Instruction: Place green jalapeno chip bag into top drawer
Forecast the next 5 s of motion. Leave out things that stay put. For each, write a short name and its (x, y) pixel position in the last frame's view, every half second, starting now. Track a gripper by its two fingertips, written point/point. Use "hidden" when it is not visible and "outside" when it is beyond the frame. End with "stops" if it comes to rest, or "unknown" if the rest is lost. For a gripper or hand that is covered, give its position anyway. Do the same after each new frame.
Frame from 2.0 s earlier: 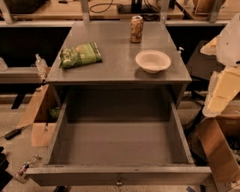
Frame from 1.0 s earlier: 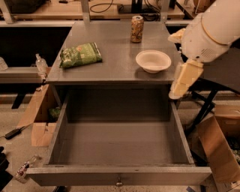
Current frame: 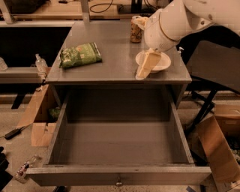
robot gripper: (139, 78)/(133, 20) (123, 63)/(116, 11) (112, 55)/(103, 4) (104, 51)/(95, 2) (99, 53)/(89, 9) (96, 51)/(85, 8) (94, 47)/(81, 4) (93, 53)/(76, 13) (91, 62)/(73, 27) (95, 66)/(78, 34) (99, 70)/(83, 40)

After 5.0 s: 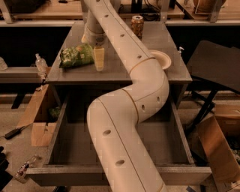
green jalapeno chip bag: (80, 56) (80, 56) (78, 56) (77, 54) (76, 53) (79, 50) (83, 43) (80, 27) (73, 13) (78, 26) (84, 39)
robot gripper: (99, 70)/(83, 40) (100, 68)/(86, 45) (96, 62)/(90, 49) (94, 59)/(91, 52) (93, 58)/(91, 51) (96, 52)/(93, 46) (100, 44)/(97, 38) (100, 32)/(98, 26) (94, 20)/(93, 14) (100, 33)/(99, 26) (105, 46)/(106, 38)

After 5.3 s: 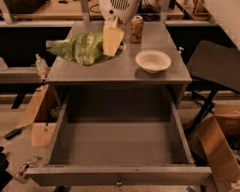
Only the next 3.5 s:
green jalapeno chip bag: (87, 48) (100, 79) (114, 109) (126, 129) (137, 128) (135, 111) (134, 106) (133, 107)
robot gripper: (109, 55)/(110, 46) (124, 87)/(124, 78) (138, 120)/(138, 111) (148, 138)/(148, 130) (156, 133)/(155, 126) (153, 115)/(152, 109) (152, 110)/(151, 104) (151, 111)/(150, 105)

